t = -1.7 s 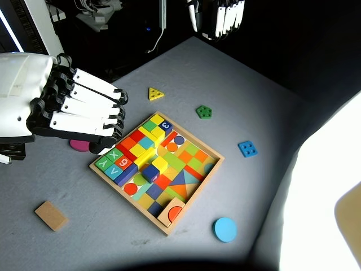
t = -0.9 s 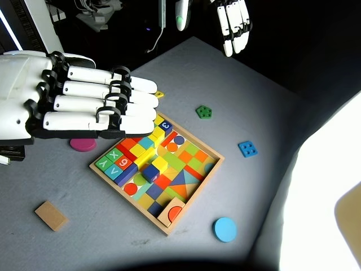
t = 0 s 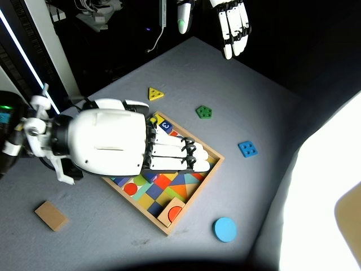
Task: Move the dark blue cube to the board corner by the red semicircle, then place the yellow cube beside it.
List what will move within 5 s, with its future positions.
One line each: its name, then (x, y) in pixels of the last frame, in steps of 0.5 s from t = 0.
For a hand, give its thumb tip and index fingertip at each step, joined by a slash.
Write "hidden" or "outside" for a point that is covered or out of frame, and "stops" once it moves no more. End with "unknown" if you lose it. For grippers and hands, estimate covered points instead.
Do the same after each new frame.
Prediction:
left white robot hand: (148, 110)/(172, 139) (145, 120)/(167, 147) (143, 130)/(162, 155) (141, 140)/(159, 162) (140, 151)/(158, 166) (139, 159)/(157, 171) (137, 161)/(155, 179) (138, 160)/(155, 181) (138, 159)/(156, 181) (139, 157)/(156, 181) (133, 163)/(151, 189)
right white robot hand: (182, 33)/(228, 59) (182, 33)/(227, 59) (181, 33)/(227, 59) (180, 33)/(227, 59) (180, 32)/(226, 59) (178, 32)/(224, 60) (175, 32)/(221, 60) (173, 31)/(219, 61) (172, 31)/(217, 61) (170, 30)/(214, 62) (169, 30)/(214, 62)

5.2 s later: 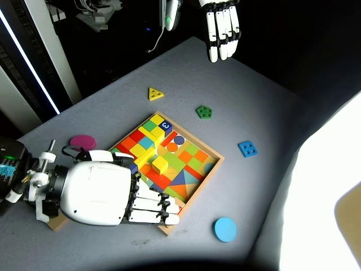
left white robot hand: (133, 164)/(151, 190) (136, 169)/(153, 198) (140, 170)/(157, 201) (143, 166)/(160, 196) (145, 160)/(162, 189) (146, 155)/(164, 182) (145, 143)/(164, 167) (144, 130)/(164, 150) (147, 139)/(165, 152) (147, 146)/(165, 158) (147, 154)/(166, 171)

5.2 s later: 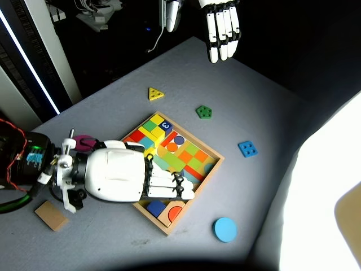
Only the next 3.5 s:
left white robot hand: (147, 158)/(166, 177) (147, 163)/(167, 184) (146, 166)/(167, 189) (147, 167)/(169, 193) (150, 164)/(172, 192) (143, 151)/(163, 180) (117, 127)/(139, 162) (103, 111)/(125, 148)

